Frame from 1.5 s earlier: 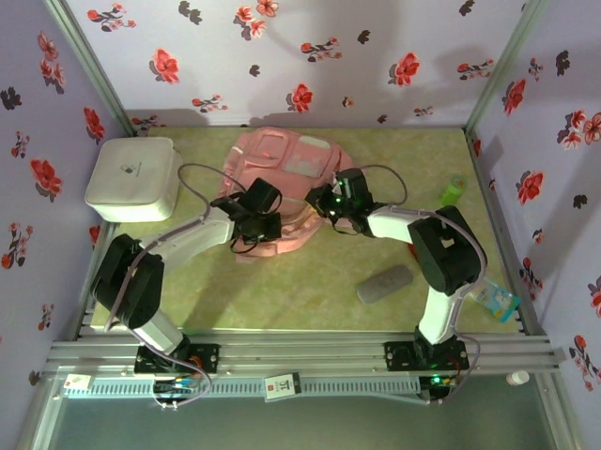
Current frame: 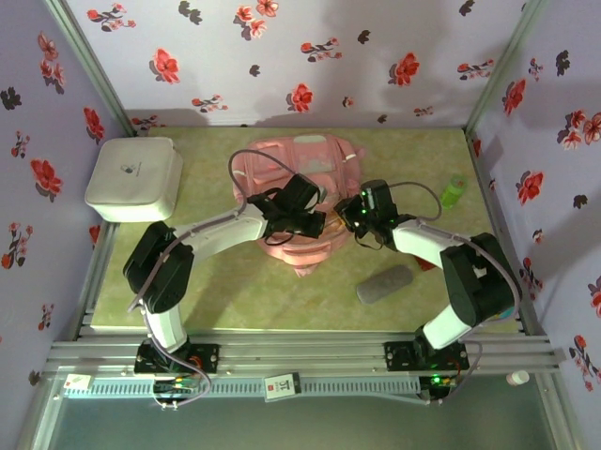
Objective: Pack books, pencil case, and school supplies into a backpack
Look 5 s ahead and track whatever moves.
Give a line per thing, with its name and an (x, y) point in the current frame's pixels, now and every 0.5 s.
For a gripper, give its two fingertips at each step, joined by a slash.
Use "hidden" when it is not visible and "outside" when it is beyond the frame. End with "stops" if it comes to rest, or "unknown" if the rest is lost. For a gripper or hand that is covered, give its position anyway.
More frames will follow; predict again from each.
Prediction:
left gripper: (320, 223)/(319, 227) (321, 224)/(320, 227) (321, 224)/(320, 228) (318, 225)/(317, 229) (314, 226)/(313, 229) (310, 225)/(309, 229) (303, 224)/(302, 228) (282, 230)/(281, 233) (278, 227)/(277, 231) (305, 229)/(304, 233) (291, 228)/(290, 232)
right gripper: (334, 211)/(338, 218) (333, 207)/(337, 214) (332, 203)/(336, 209) (328, 200)/(332, 206) (324, 196)/(328, 202) (321, 194)/(324, 200) (321, 195)/(325, 200) (324, 195)/(328, 201) (335, 192)/(339, 198) (326, 193)/(335, 217) (327, 197)/(333, 211)

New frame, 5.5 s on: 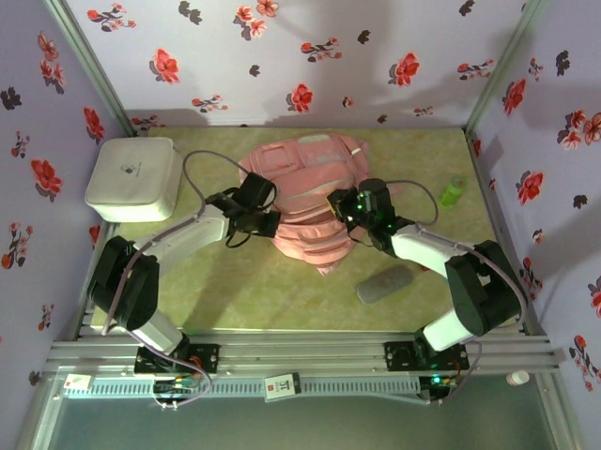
pink backpack: (306, 195) (309, 196) (292, 185) (284, 183) stops
gray pencil case: (384, 284) (384, 284) (384, 284) (384, 284) (384, 284) (378, 281) (368, 278) (366, 273) (365, 269) (362, 263) (355, 248)
left gripper: (275, 223)/(274, 227) (267, 206)/(266, 210) (247, 197)/(246, 201) (239, 188)/(239, 196) (242, 189)/(243, 199) (246, 190)/(247, 201) (251, 192)/(252, 202) (269, 196)/(265, 206) (286, 200)/(279, 210) (300, 203)/(291, 213) (297, 198)/(291, 203)
right gripper: (328, 199)/(332, 206) (331, 195)/(334, 202) (310, 183)/(318, 196) (335, 188)/(342, 199) (365, 250)/(375, 265) (360, 264)/(377, 277) (350, 260)/(370, 268) (350, 260)/(370, 268) (350, 261)/(370, 267) (349, 259)/(369, 265) (343, 244)/(362, 251)

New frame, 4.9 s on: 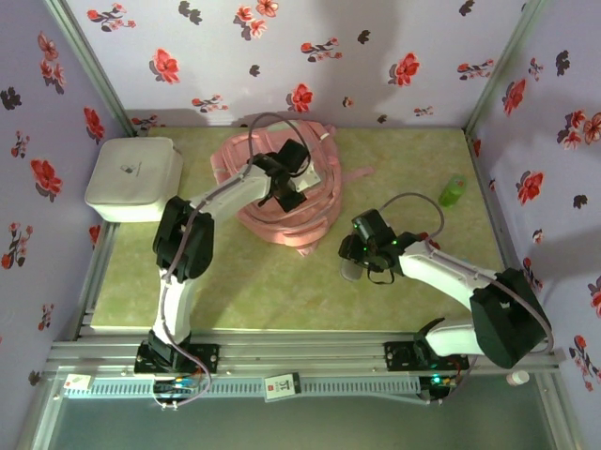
pink backpack: (281, 183) (290, 188) (306, 201) (308, 201) (310, 201) (311, 202) (308, 202) (307, 202) (308, 199) (311, 190) (312, 184)
gray pencil case: (356, 253) (350, 230) (328, 195) hidden hidden hidden hidden hidden hidden hidden hidden
left gripper: (298, 202)/(292, 208) (292, 181)/(289, 185) (306, 175)/(303, 179) (312, 176)/(309, 180) (317, 177)/(314, 180) (313, 179)/(311, 184) (270, 190)/(273, 199) (260, 199)/(256, 215) (268, 204)/(259, 219) (273, 202)/(269, 210) (277, 200)/(274, 205)
right gripper: (344, 248)/(363, 255) (340, 226)/(357, 233) (320, 189)/(335, 199) (336, 191)/(349, 201) (352, 193)/(362, 204) (360, 196)/(369, 208) (341, 204)/(348, 215) (331, 207)/(338, 217) (327, 202)/(332, 210) (329, 190)/(333, 197) (323, 187)/(328, 195)

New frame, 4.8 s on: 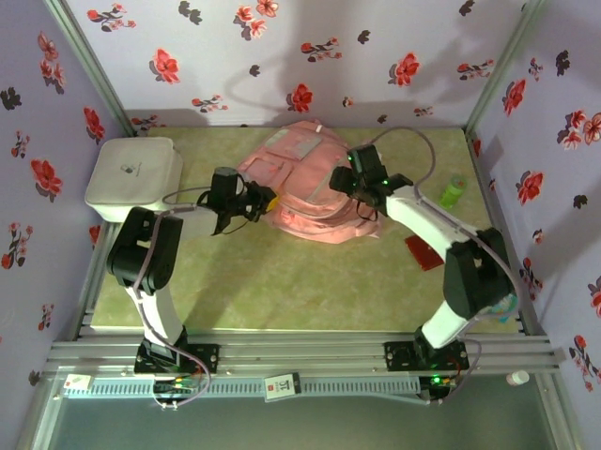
right gripper: (332, 182)/(336, 189) (310, 193)/(315, 202) (289, 205)/(294, 215) (276, 212)/(281, 223) (274, 212)/(280, 222) (274, 212)/(280, 221) (277, 214)/(281, 221) (285, 216)/(289, 222) (298, 220)/(302, 226) stops

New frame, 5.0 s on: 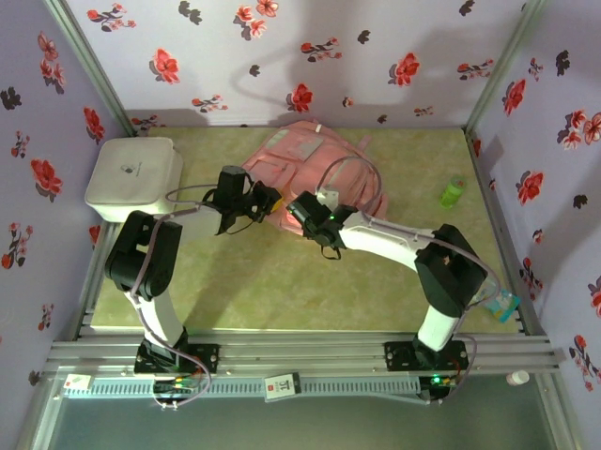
pink backpack: (316, 183) (316, 182) (316, 182) (316, 182) (316, 183) (316, 183) (315, 184) (305, 184) (288, 184) stops
left gripper: (282, 200)/(278, 205) (282, 199)/(278, 205) (283, 199)/(279, 204) (283, 199)/(279, 205) (284, 201)/(281, 207) (283, 201)/(279, 206) (282, 200)/(278, 206) (267, 195)/(260, 207) (242, 188)/(231, 209) (249, 194)/(241, 208) (256, 200)/(252, 207)
right gripper: (300, 219)/(304, 225) (298, 219)/(302, 225) (297, 219)/(301, 225) (302, 219)/(305, 224) (316, 219)/(319, 225) (324, 219)/(327, 224) (332, 219)/(335, 223) (316, 217)/(318, 223) (283, 215)/(285, 223) (277, 214)/(278, 221) (271, 213)/(272, 219)

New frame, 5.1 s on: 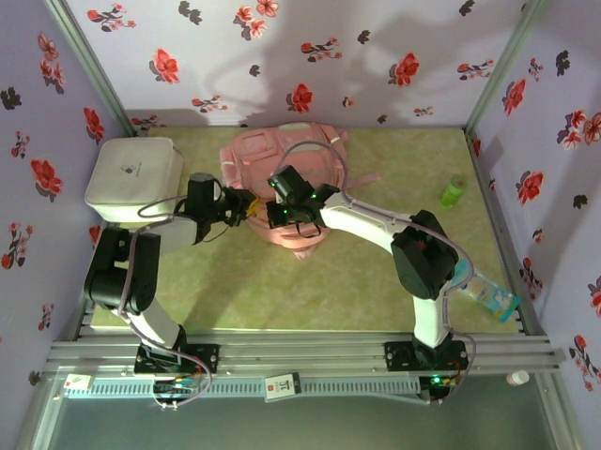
pink backpack: (285, 184) (285, 185) (285, 185) (285, 185) (285, 186) (280, 186) (275, 187) (274, 188) (274, 189) (272, 191) (270, 193)
left gripper: (257, 201)/(254, 207) (257, 202)/(253, 208) (255, 202)/(252, 208) (254, 202)/(251, 208) (254, 200)/(251, 205) (243, 198)/(236, 212) (232, 197)/(222, 219) (234, 202)/(226, 218) (236, 206)/(230, 216) (236, 210)/(232, 215) (236, 211)/(232, 217)
right gripper: (269, 213)/(270, 218) (298, 213)/(299, 218) (303, 212)/(304, 217) (305, 210)/(306, 215) (319, 202)/(320, 207) (292, 208)/(293, 213) (264, 214)/(265, 219) (277, 213)/(278, 218) (291, 212)/(292, 217) (303, 206)/(304, 211) (314, 195)/(314, 200)

